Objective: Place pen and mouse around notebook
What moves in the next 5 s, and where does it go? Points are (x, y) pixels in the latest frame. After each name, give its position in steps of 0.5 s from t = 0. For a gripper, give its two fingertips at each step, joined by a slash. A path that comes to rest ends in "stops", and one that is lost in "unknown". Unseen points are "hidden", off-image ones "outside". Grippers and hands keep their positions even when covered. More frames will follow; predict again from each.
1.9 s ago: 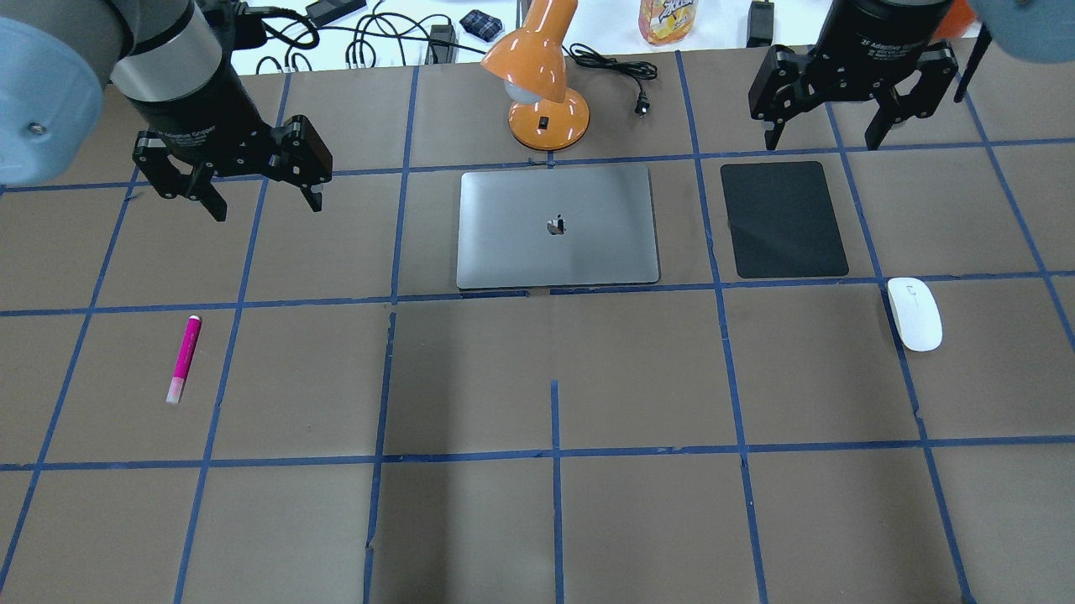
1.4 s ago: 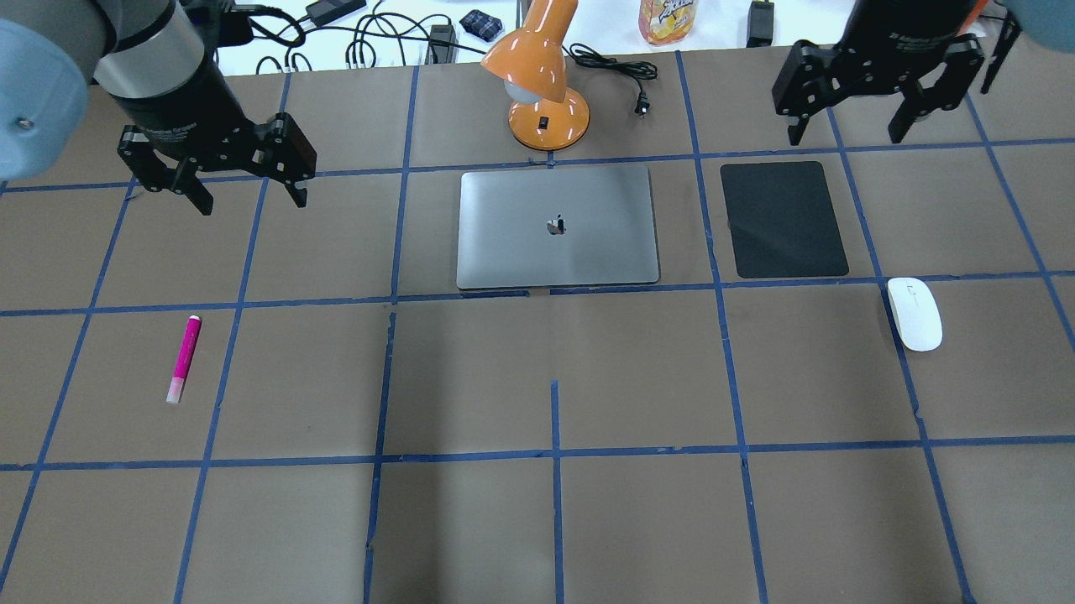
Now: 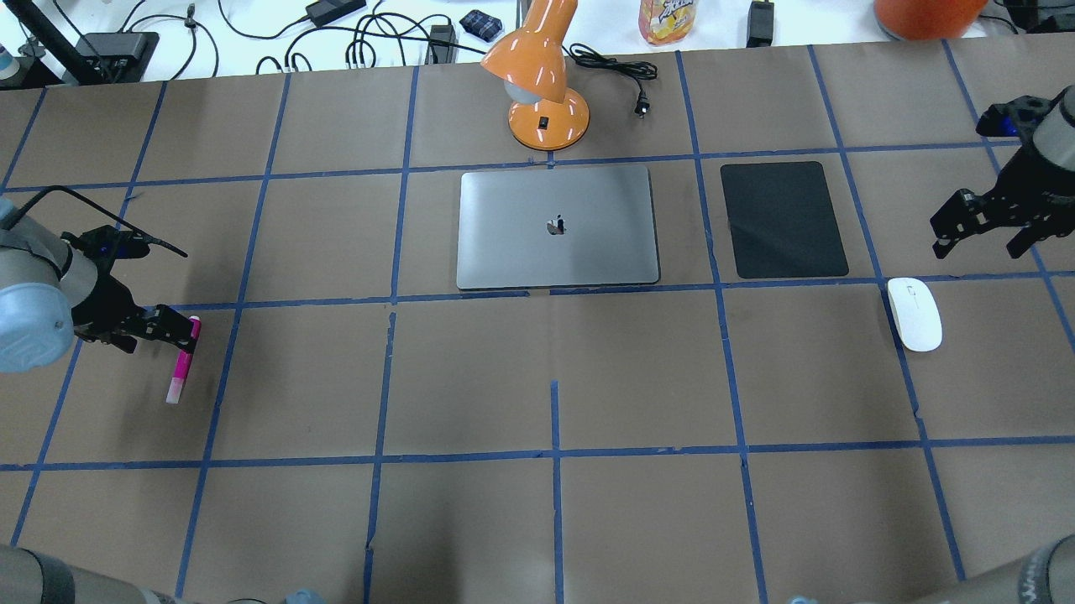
pink marker pen: (183, 359) (183, 359) (183, 359) (177, 361) (201, 363) (266, 363) (331, 364) (399, 362) (467, 358) (536, 355) (555, 358)
white computer mouse: (914, 314) (914, 314) (914, 314) (913, 315) (896, 298) (859, 259) (823, 220) (806, 211) (797, 213) (788, 214) (786, 215)
robot's left gripper: (136, 347)/(191, 347) (153, 361)/(207, 362) (165, 362)/(204, 363) (172, 365)/(191, 365) (161, 366)/(173, 366) (201, 358)/(214, 355) (339, 361)/(350, 353) (447, 368)/(454, 357) (522, 344)/(526, 332) (555, 355)/(556, 344) (557, 366)/(557, 356)
robot's right gripper: (941, 251)/(1011, 251) (889, 276)/(952, 275) (879, 298)/(940, 295) (879, 307)/(935, 305) (887, 306)/(927, 305) (871, 238)/(913, 236) (793, 206)/(831, 204) (769, 205)/(807, 203) (768, 202)/(814, 200) (793, 175)/(864, 171) (789, 173)/(878, 166)

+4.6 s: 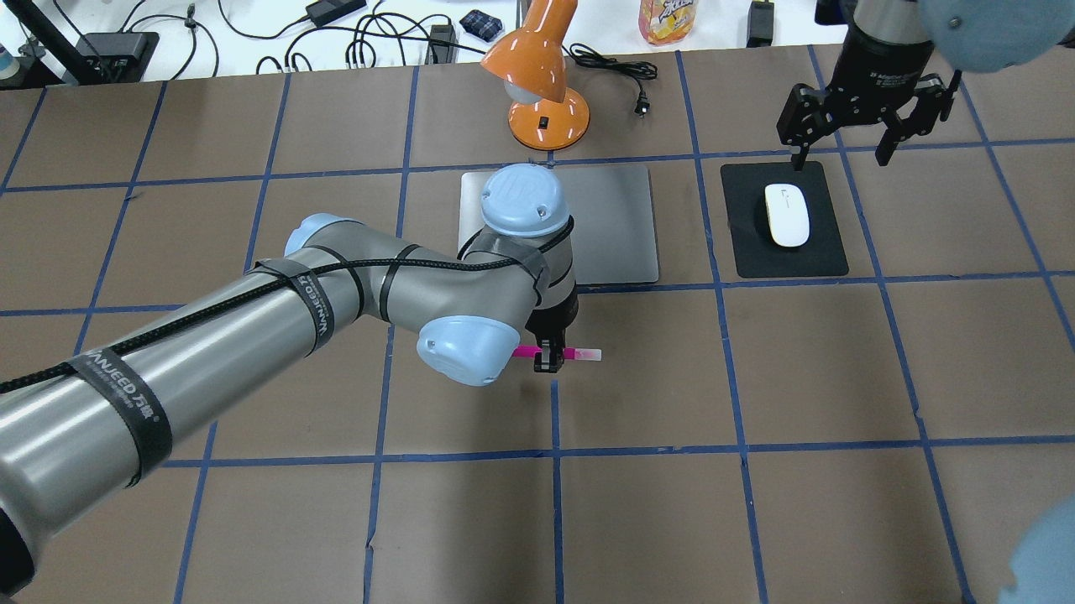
robot's left gripper: (556, 359)/(557, 348) (557, 369)/(558, 358) (556, 377)/(559, 358) (545, 360)/(555, 305) (473, 295)/(508, 242) (344, 263)/(405, 221) (259, 253)/(335, 228) (243, 226)/(323, 211) (231, 201)/(313, 192) (229, 191)/(312, 186) (233, 179)/(315, 174)
robot's right gripper: (798, 167)/(875, 163) (789, 184)/(881, 177) (767, 216)/(855, 211) (769, 189)/(860, 186) (770, 183)/(861, 181) (770, 173)/(862, 171) stops

